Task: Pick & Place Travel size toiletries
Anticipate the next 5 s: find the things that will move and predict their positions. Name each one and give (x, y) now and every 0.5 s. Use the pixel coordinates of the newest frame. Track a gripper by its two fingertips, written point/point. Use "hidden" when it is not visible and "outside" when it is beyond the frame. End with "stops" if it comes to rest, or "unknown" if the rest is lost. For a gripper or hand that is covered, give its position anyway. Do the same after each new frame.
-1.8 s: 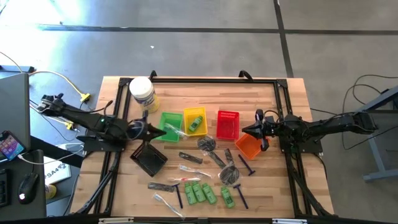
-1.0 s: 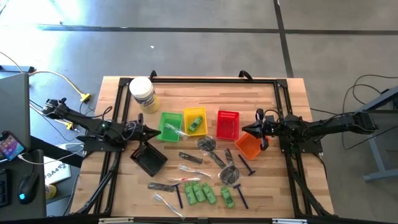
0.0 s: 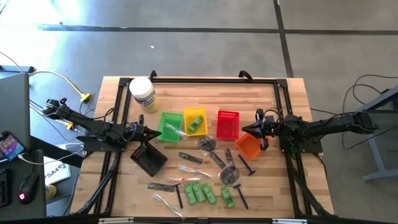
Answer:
robot's left gripper: (161, 134)/(161, 134) (161, 134)/(161, 134) (161, 134)/(161, 134) (163, 136)/(163, 136) (174, 140)/(174, 140) (180, 155)/(180, 156) (181, 178)/(177, 184) (180, 186)/(173, 193) (183, 190)/(176, 196) (182, 192)/(176, 198) (179, 195)/(177, 196)

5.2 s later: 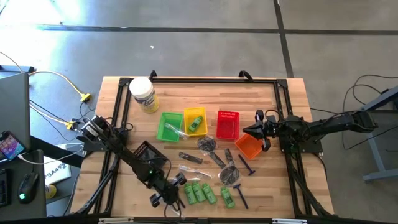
dark blue razor: (178, 196) (178, 195) hidden hidden (274, 156) (274, 156) (274, 156) (274, 156) hidden hidden hidden
robot's left gripper: (179, 195)/(178, 196) (179, 194)/(179, 194) (168, 172)/(168, 172) (164, 157)/(164, 157) (165, 156)/(165, 156) (166, 153)/(166, 153) (183, 148)/(183, 148) (182, 149)/(182, 149) (175, 147)/(175, 147) stops
robot's right gripper: (243, 130)/(243, 130) (243, 130)/(243, 130) (243, 132)/(243, 132) (243, 133)/(243, 133) (243, 133)/(243, 132) (243, 133)/(243, 133) (243, 134)/(243, 133) (245, 150)/(245, 150) (250, 174)/(250, 174) (241, 197)/(244, 191) (237, 198)/(241, 192)

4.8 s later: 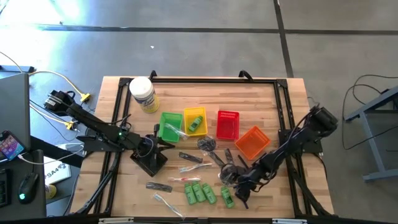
dark blue razor: (241, 196) (241, 196) (241, 194) (237, 182) (225, 146) (219, 142) (212, 138) (211, 137) stops
robot's left gripper: (175, 147)/(175, 147) (175, 147)/(175, 147) (175, 147)/(175, 147) (175, 147)/(175, 147) (177, 143)/(177, 145) (190, 124)/(191, 138) (204, 127)/(202, 142) (208, 130)/(205, 144) (207, 135)/(207, 137) stops
robot's right gripper: (239, 197)/(243, 191) (236, 196)/(239, 190) (238, 193)/(238, 192) (234, 186)/(234, 185) (219, 144)/(219, 142) (207, 138)/(207, 137) (205, 137)/(204, 136) (204, 137)/(204, 135) (204, 136)/(204, 135) (205, 136)/(204, 129) (205, 138)/(204, 124)

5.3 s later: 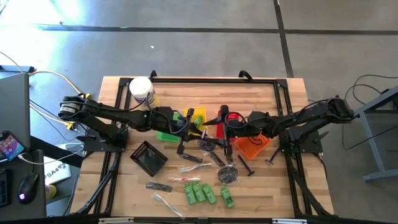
dark blue razor: (208, 137) (194, 130) (176, 127) (162, 125) (154, 126) (149, 132) hidden hidden hidden hidden hidden
robot's left gripper: (207, 136)/(206, 137) (199, 130)/(199, 131) (179, 126)/(179, 127) (165, 123)/(165, 125) (160, 126)/(160, 127) (147, 131)/(147, 132) (146, 141)/(146, 142) (144, 151)/(143, 151) (147, 155)/(147, 156) stops
robot's right gripper: (205, 138)/(204, 124) (221, 141)/(218, 127) (229, 161)/(226, 151) (234, 156)/(234, 155) (236, 159)/(236, 159) (235, 159)/(235, 159) (234, 157)/(234, 157) stops

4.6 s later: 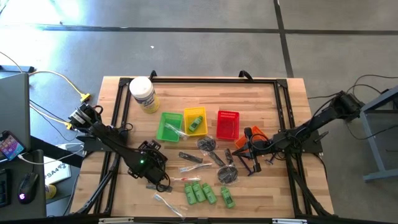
robot's left gripper: (149, 155)/(148, 156) (148, 154)/(147, 155) (147, 154)/(146, 156) (143, 151)/(141, 154) (169, 170)/(168, 173) (184, 197)/(181, 203) (187, 203)/(183, 214) (186, 198)/(183, 208) (185, 200)/(184, 205) (184, 202)/(183, 204) (179, 205)/(179, 205)

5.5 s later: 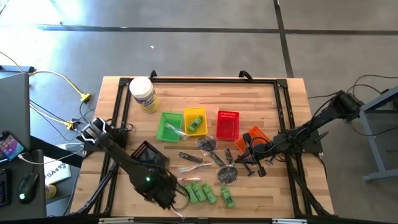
robot's left gripper: (161, 173)/(161, 173) (154, 160)/(154, 160) (148, 160)/(148, 160) (151, 155)/(150, 160) (153, 147)/(152, 148) (155, 144)/(155, 144) (158, 144)/(158, 144) (159, 144)/(159, 144) (159, 143)/(159, 143) (158, 141)/(158, 141) (159, 138)/(159, 138)
robot's right gripper: (235, 162)/(235, 162) (235, 162)/(235, 162) (234, 160)/(234, 160) (234, 158)/(234, 158) (234, 159)/(234, 159) (233, 158)/(233, 158) (230, 149)/(230, 149) (229, 146)/(229, 146) (228, 142)/(228, 142) (227, 142)/(227, 142) (226, 152)/(226, 152)

